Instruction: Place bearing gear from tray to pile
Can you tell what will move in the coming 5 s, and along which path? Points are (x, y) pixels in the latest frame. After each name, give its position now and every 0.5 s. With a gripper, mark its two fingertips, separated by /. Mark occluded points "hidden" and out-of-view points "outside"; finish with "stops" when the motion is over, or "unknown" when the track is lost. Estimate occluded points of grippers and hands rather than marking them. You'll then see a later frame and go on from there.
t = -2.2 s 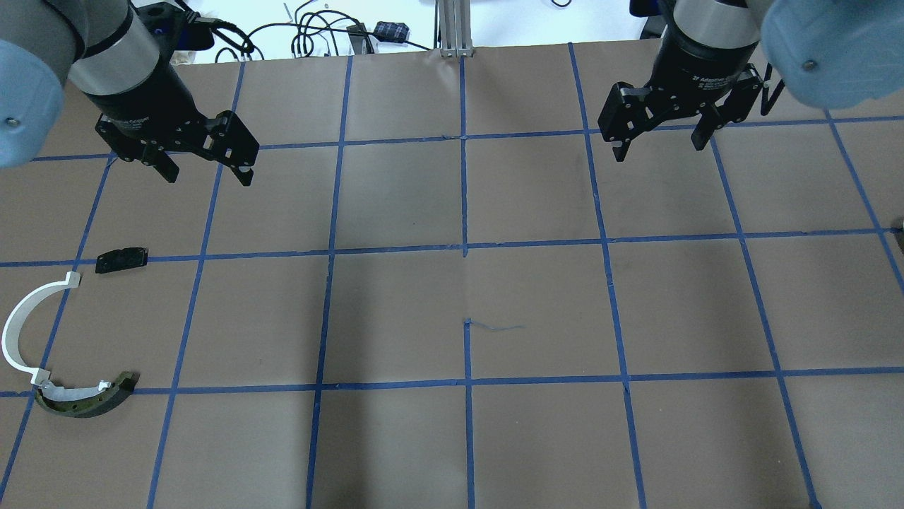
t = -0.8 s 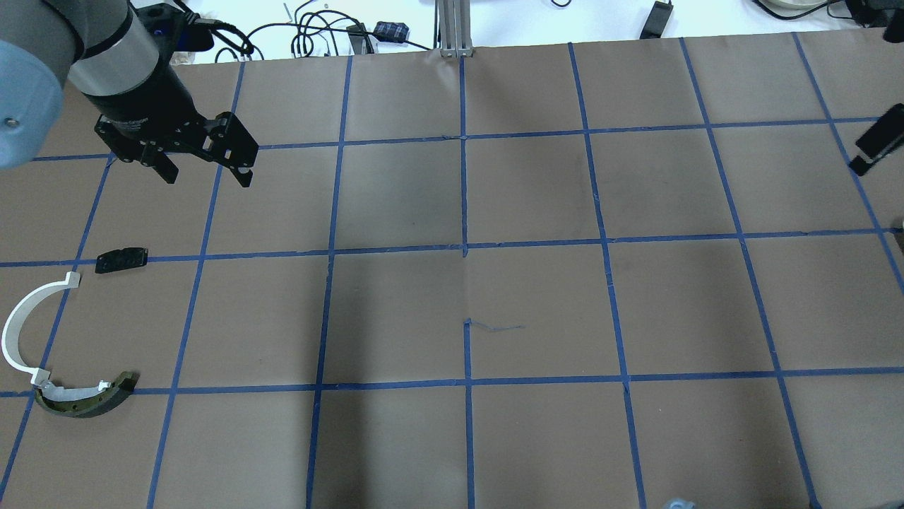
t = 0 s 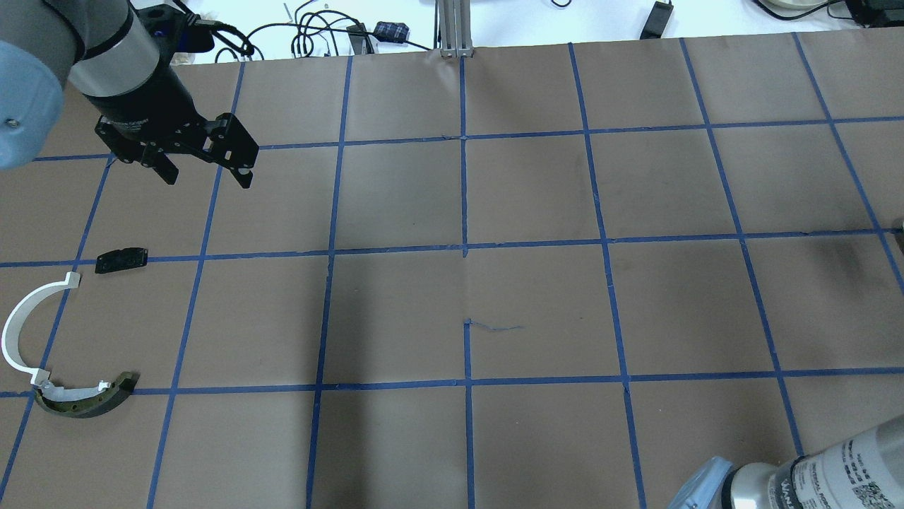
left gripper: (171, 182)/(246, 187) (171, 182)/(246, 187) (171, 182)/(246, 187) (171, 182)/(246, 187) (171, 182)/(246, 187) (167, 182)/(242, 186) (155, 179)/(232, 185) (144, 177)/(224, 182) (147, 177)/(225, 181) (159, 183)/(236, 186) (172, 189)/(247, 190)

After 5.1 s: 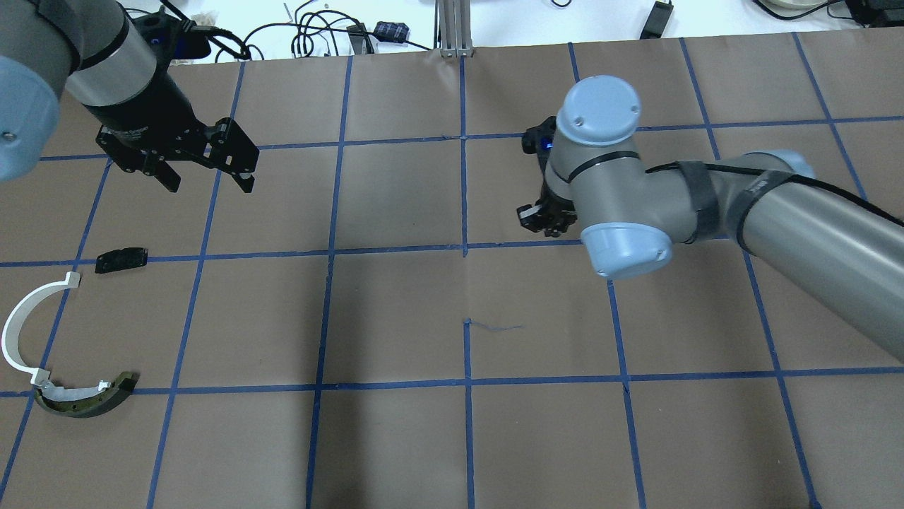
small black bearing gear: hidden hidden (436, 300) (436, 300) (436, 300) (436, 300) (436, 300) (436, 300) (436, 300) (434, 298) (388, 260)
left gripper: (174, 189)/(249, 191) (178, 200)/(251, 199) (206, 219)/(276, 217) (273, 237)/(338, 238) (338, 256)/(399, 261) (390, 283)/(447, 291) (401, 290)/(449, 295) (411, 297)/(452, 299) (423, 301)/(448, 301) (427, 300)/(441, 300) (381, 261)/(395, 261)
right gripper: (545, 233)/(559, 233) (444, 281)/(460, 281) (442, 281)/(472, 281) (610, 225)/(661, 218) (753, 178)/(821, 164) outside outside outside outside outside outside

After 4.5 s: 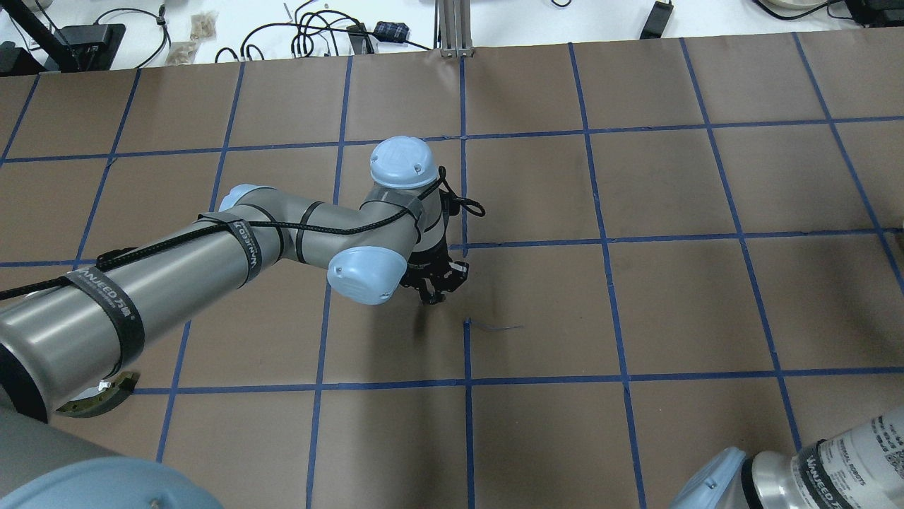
small black bearing gear: (434, 298) (379, 259) (234, 242) (119, 265) (84, 293) (74, 308) (69, 314) (69, 314) (69, 314) (69, 314) hidden
small black bearing gear: hidden hidden hidden (808, 177) (640, 207) (486, 257) (436, 288) stops
left gripper: (427, 300)/(441, 300) (371, 260)/(386, 260) (227, 244)/(241, 242) (112, 266)/(126, 262) (78, 295)/(92, 290) (70, 309)/(93, 304) (62, 311)/(99, 305) (52, 301)/(103, 297) (151, 247)/(204, 244) (256, 205)/(311, 204) (325, 238)/(380, 238)
right gripper: outside outside outside (802, 177)/(815, 178) (633, 207)/(648, 208) (479, 258)/(495, 258) (442, 263)/(474, 262) (482, 212)/(542, 210) (565, 163)/(637, 160) (620, 131)/(703, 127) (615, 138)/(699, 132)

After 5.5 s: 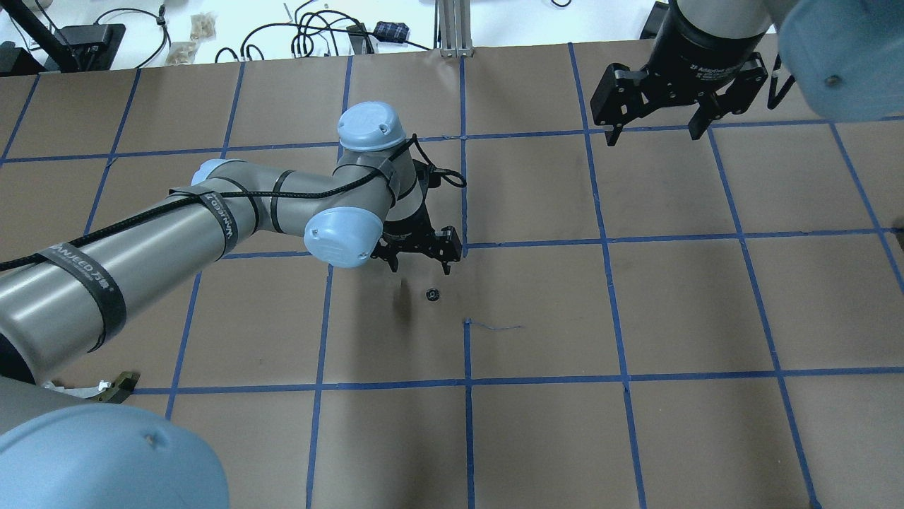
small black bearing gear: (432, 294) (432, 294) (432, 294) (430, 293) (423, 284) (313, 236) (170, 232) (102, 269) (72, 296) (74, 300) (76, 303)
left gripper: (394, 270)/(448, 273) (401, 279)/(444, 281) (409, 288)/(441, 290) (418, 294)/(437, 293) (417, 284)/(432, 284) (306, 238)/(321, 236) (163, 233)/(179, 230) (95, 272)/(110, 267) (66, 298)/(81, 293) (68, 302)/(83, 297) (70, 306)/(84, 301)

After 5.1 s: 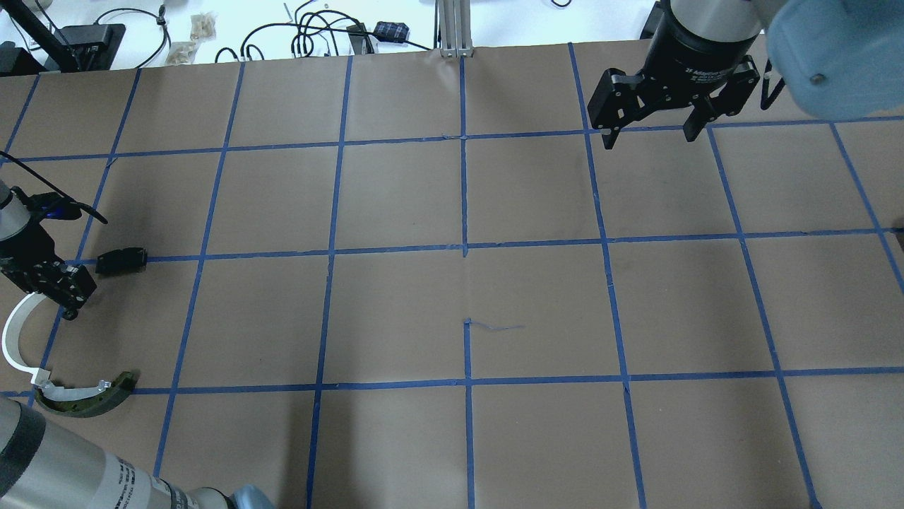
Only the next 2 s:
left gripper: (71, 307)/(85, 301) (70, 309)/(88, 303) (51, 297)/(91, 300) (47, 257)/(100, 265) (87, 190)/(151, 197)

